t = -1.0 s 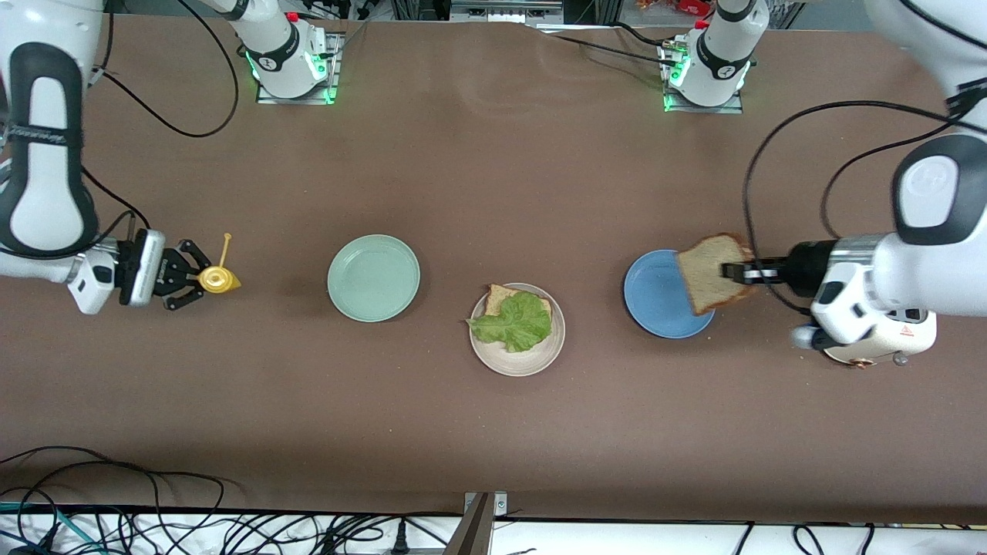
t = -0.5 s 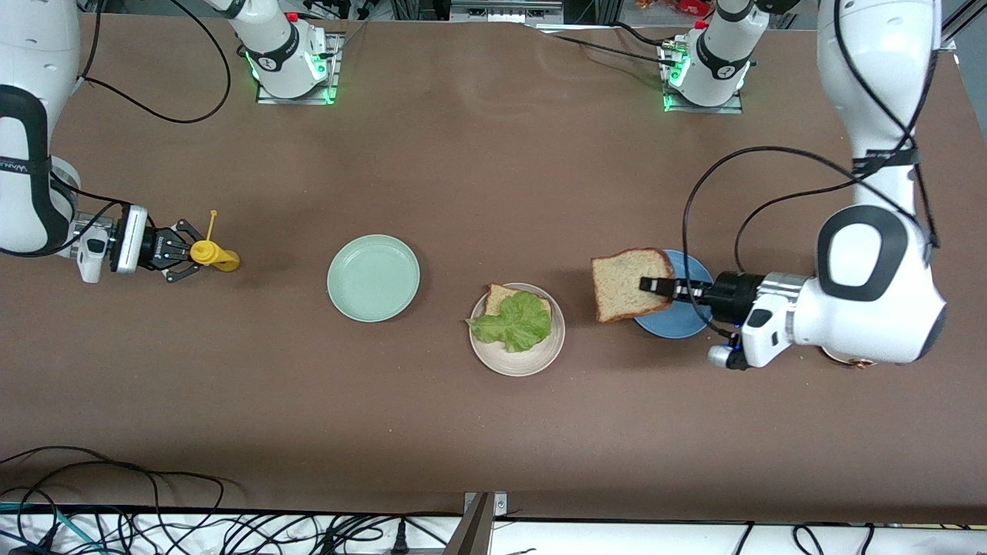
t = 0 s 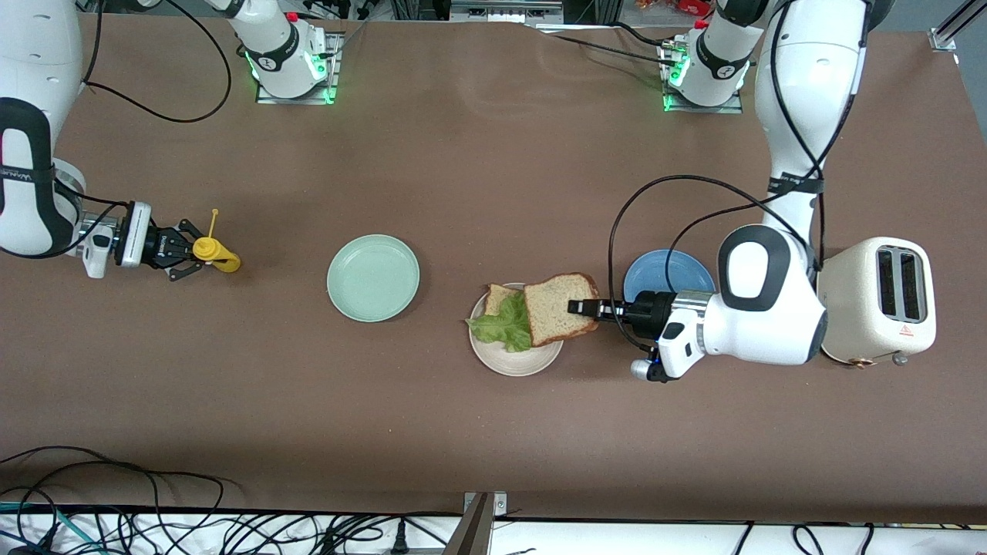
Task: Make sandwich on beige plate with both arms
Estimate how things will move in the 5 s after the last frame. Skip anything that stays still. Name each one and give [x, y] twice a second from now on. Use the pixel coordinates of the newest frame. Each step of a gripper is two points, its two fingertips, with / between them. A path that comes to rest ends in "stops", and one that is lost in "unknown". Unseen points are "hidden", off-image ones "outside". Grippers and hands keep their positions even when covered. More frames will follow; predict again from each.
bread slice: [561, 308] [541, 308] [520, 308] [511, 308] stops
robot's left gripper: [568, 305]/[571, 306] [534, 305]/[537, 305] [513, 305]/[515, 305] [513, 306]/[520, 307] [513, 308]/[536, 311] [535, 320]/[562, 323] [596, 326]/[633, 337] [663, 318]/[704, 330] [747, 291]/[794, 301] [799, 271]/[851, 279] [827, 261]/[884, 267]
robot's right gripper: [227, 258]/[227, 256] [225, 264]/[229, 246] [189, 268]/[199, 230] [131, 274]/[139, 232] [94, 273]/[105, 229] [69, 255]/[100, 228] [65, 230]/[123, 225] [86, 239]/[146, 241] [108, 240]/[166, 241] stops

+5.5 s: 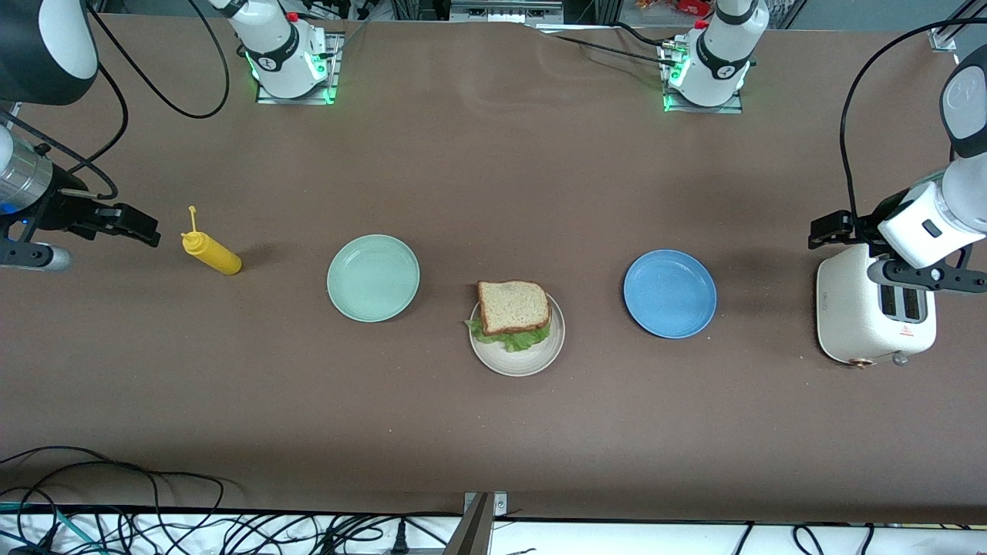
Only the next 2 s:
robot's left gripper: [812, 243]/[867, 251] [804, 216]/[860, 226] [811, 201]/[870, 206] stops

